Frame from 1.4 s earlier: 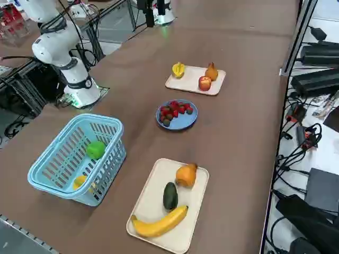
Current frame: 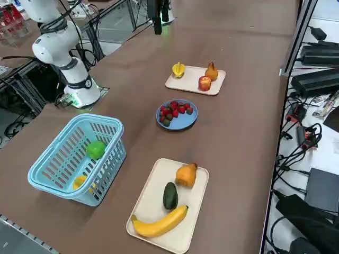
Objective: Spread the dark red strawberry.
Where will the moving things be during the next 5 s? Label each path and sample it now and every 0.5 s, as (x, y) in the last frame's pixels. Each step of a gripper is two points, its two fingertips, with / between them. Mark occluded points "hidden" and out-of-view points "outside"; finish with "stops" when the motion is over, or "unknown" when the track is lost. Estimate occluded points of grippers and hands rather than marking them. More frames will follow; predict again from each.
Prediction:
gripper: (158, 34)/(166, 22) (169, 55)/(170, 42) (176, 84)/(172, 72) (177, 99)/(169, 88) (181, 102)/(171, 92) (179, 105)/(170, 96) (178, 109)/(169, 100) (177, 110)/(169, 102) (176, 111)/(171, 105) (176, 108)/(173, 104) (181, 103)/(177, 99)

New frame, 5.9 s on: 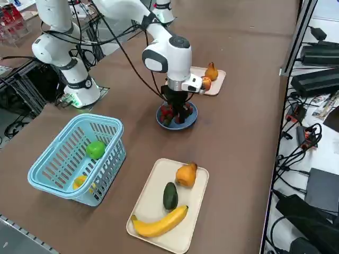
dark red strawberry with green top: (179, 120) (182, 120) (186, 120) stops
gripper: (181, 122)/(176, 115) (184, 119)/(175, 107) (175, 110)/(168, 97) (172, 107)/(162, 96) (176, 107)/(163, 100) (177, 108)/(162, 103) (176, 109)/(162, 106) (174, 111)/(160, 108) (173, 112)/(160, 109) (171, 113)/(162, 111) (170, 113)/(163, 111)

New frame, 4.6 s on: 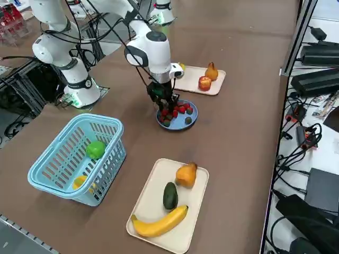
dark red strawberry: (165, 112) (165, 111) (168, 109) (173, 111) (175, 117) (177, 122) stops
gripper: (170, 113)/(163, 111) (169, 112)/(163, 111) (174, 108)/(167, 107) (181, 110)/(174, 108) (182, 120)/(175, 118) (188, 121)/(172, 115) (190, 110)/(176, 99) (193, 93)/(184, 79) (191, 79)/(189, 64) (173, 54)/(180, 40) (156, 37)/(168, 25)

